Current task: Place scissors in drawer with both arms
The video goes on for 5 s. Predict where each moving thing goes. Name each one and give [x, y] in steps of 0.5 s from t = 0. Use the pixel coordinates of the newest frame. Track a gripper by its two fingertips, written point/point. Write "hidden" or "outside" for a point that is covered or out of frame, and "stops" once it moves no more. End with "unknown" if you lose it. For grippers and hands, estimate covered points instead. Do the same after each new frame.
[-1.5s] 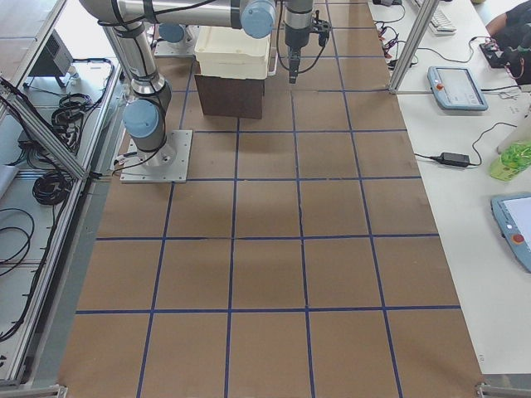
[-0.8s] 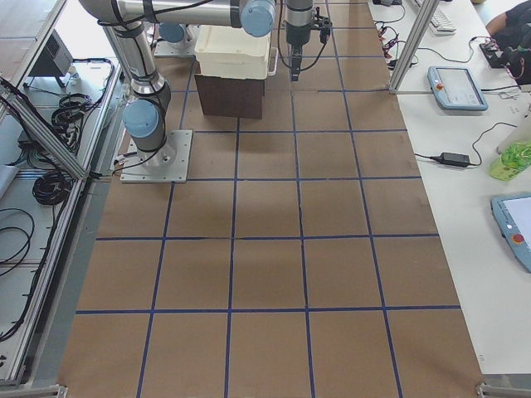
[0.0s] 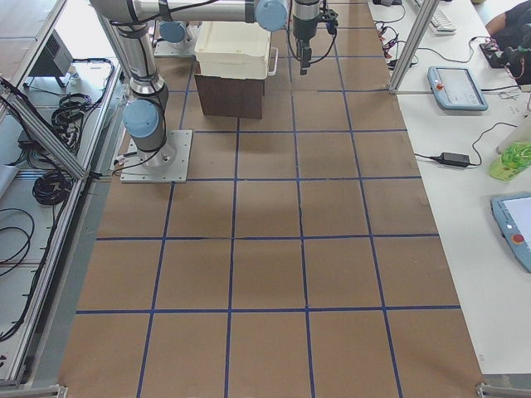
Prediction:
robot's left gripper: outside outside outside outside outside outside/[277, 0] [290, 14]/[275, 14] [291, 22]/[275, 23] [295, 26]/[280, 27] stops
robot's right gripper: [300, 58]/[303, 74] [303, 48]/[314, 62] [306, 44]/[319, 59] [304, 44]/[317, 60] [285, 52]/[297, 69] [278, 55]/[294, 70] [276, 67]/[293, 79] [274, 67]/[291, 78] stops

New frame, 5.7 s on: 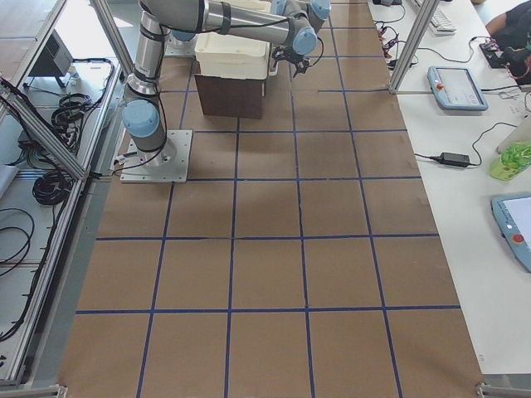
wooden drawer with white handle: [249, 68] [251, 68] [253, 68] [255, 68] [257, 68] [260, 68] [264, 69] [267, 69] [271, 69] [274, 69] [277, 69]
robot's left gripper: [292, 31]/[286, 31] [293, 30]/[287, 30] [294, 24]/[289, 25] [293, 24]/[288, 24] [293, 25]/[288, 25] [293, 21]/[287, 21] [292, 17]/[286, 18] [293, 17]/[287, 18] [293, 17]/[288, 17] [295, 14]/[289, 15] [294, 6]/[288, 7]
robot's right gripper: [274, 67]/[292, 77] [276, 67]/[294, 76] [279, 66]/[297, 75] [282, 66]/[300, 75] [283, 68]/[301, 77] [287, 68]/[305, 77] [291, 68]/[309, 77] [295, 68]/[313, 77] [299, 68]/[317, 77] [302, 69]/[320, 78] [304, 69]/[322, 78]

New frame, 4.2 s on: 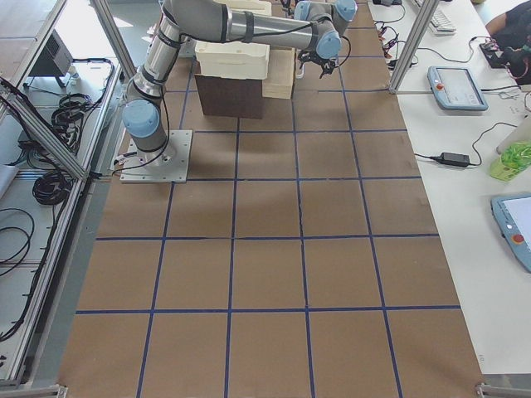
wooden drawer with white handle: [273, 69] [276, 69] [278, 69] [281, 70] [283, 70] stops
orange-handled scissors: [287, 7] [287, 6] [288, 4] [288, 5] [288, 9] [288, 14] [289, 18] [289, 20] [291, 25] [290, 34] [288, 45]
robot's left gripper: [294, 16]/[289, 17] [295, 10]/[289, 11] [293, 5]/[287, 6] [291, 8]/[284, 9] [290, 13]/[283, 14] [291, 17]/[284, 18] [292, 23]/[285, 24] [292, 25]/[285, 26] [295, 29]/[289, 30] [296, 37]/[289, 38] [294, 50]/[287, 51]
robot's right gripper: [300, 69]/[319, 77] [303, 69]/[321, 78] [305, 70]/[324, 78] [309, 71]/[327, 80] [311, 71]/[329, 80] [313, 71]/[331, 80] [315, 71]/[333, 80] [314, 67]/[333, 76] [318, 61]/[338, 71] [308, 51]/[327, 65] [293, 48]/[306, 66]

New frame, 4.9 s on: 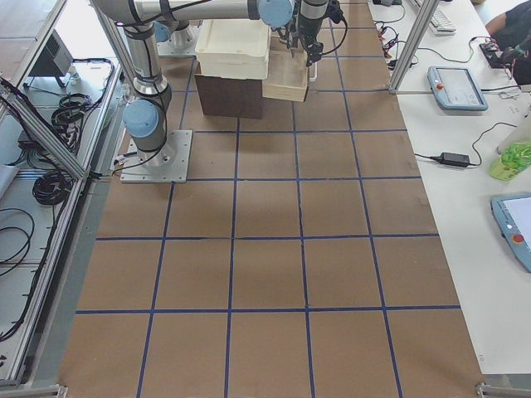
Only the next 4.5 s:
orange-handled scissors: [289, 44] [287, 52] [286, 59] [285, 65] stops
robot's left gripper: [295, 48]/[288, 49] [291, 54]/[284, 55] [295, 46]/[278, 48] [290, 10]/[272, 14] outside outside stops
robot's right gripper: [295, 47]/[309, 65] [288, 48]/[296, 66] [286, 46]/[291, 64] [286, 49]/[289, 66] [288, 50]/[287, 67] stops

